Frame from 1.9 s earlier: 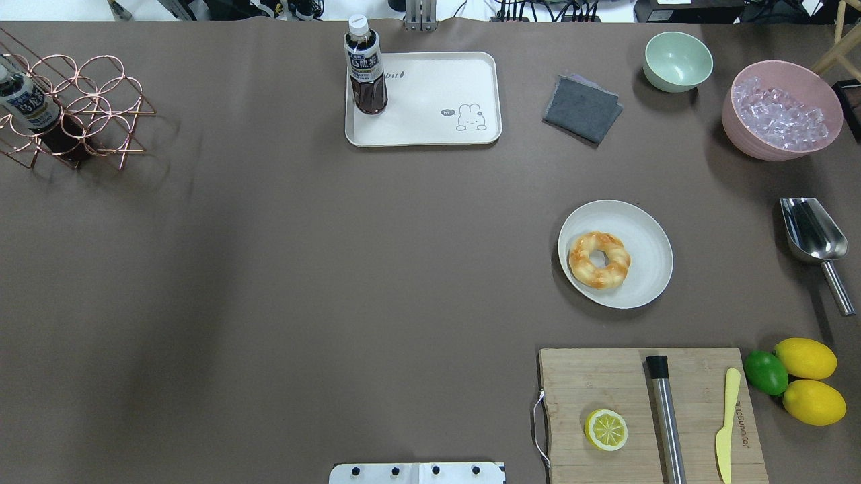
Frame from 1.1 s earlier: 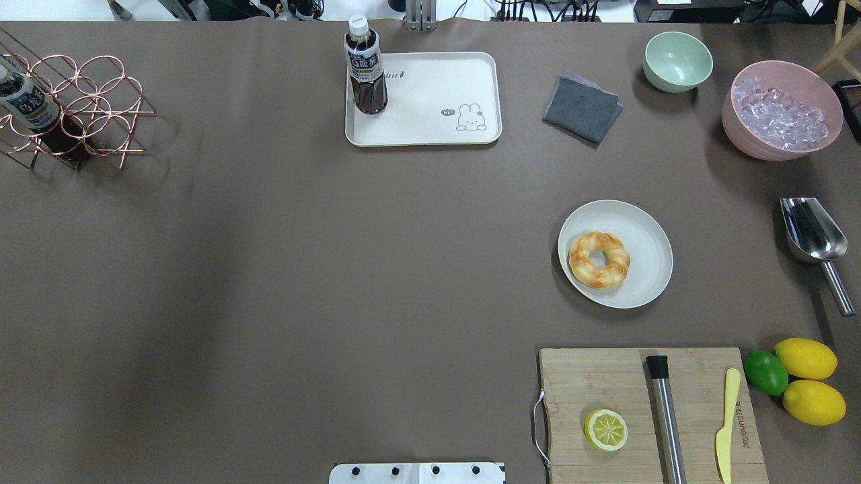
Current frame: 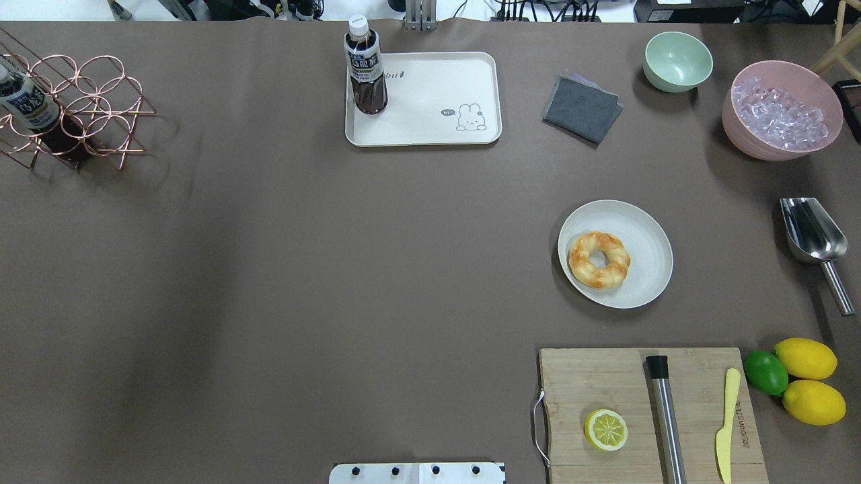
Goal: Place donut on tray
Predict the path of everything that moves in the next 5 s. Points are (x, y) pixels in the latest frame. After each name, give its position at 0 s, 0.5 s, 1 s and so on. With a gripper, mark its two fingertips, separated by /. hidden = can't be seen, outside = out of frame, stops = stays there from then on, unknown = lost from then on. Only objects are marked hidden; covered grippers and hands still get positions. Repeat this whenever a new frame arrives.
robot gripper: outside outside outside outside outside (825, 191)/(823, 195) (765, 214)/(764, 218) (712, 232)/(710, 238) (679, 242)/(676, 251) (645, 251)/(642, 263) (640, 252)/(637, 265)

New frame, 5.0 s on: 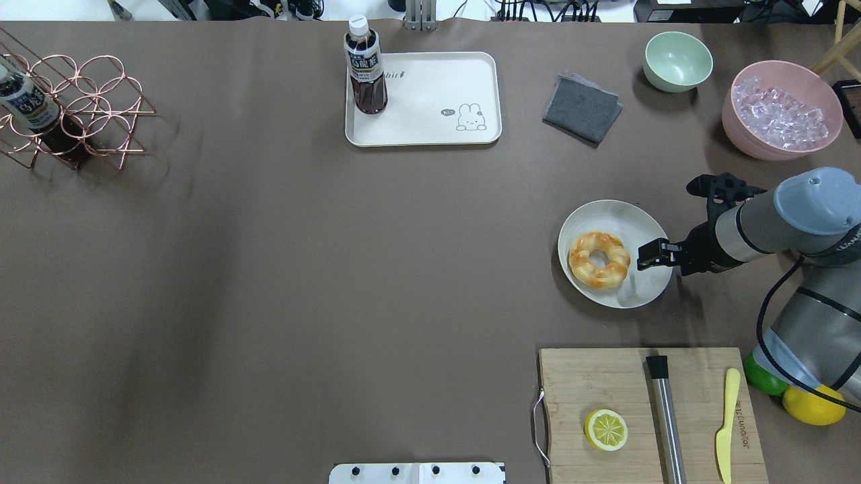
white round plate: (615, 254) (616, 254) (604, 231) (590, 206) (543, 151) (494, 98) (472, 81) (455, 78) (447, 86) stops
golden donut: (599, 261) (600, 261) (588, 239) (574, 215) (526, 160) (477, 107) (458, 89) (441, 85) (432, 91) stops
robot gripper: (640, 253)/(638, 265) (658, 258)/(654, 267) (653, 234)/(649, 242) (647, 209)/(642, 215) (598, 159)/(593, 164) (544, 107)/(539, 113) (518, 90)/(514, 96) (497, 90)/(494, 95) (485, 88)/(484, 95) (476, 72)/(477, 84) (523, 67)/(524, 83)

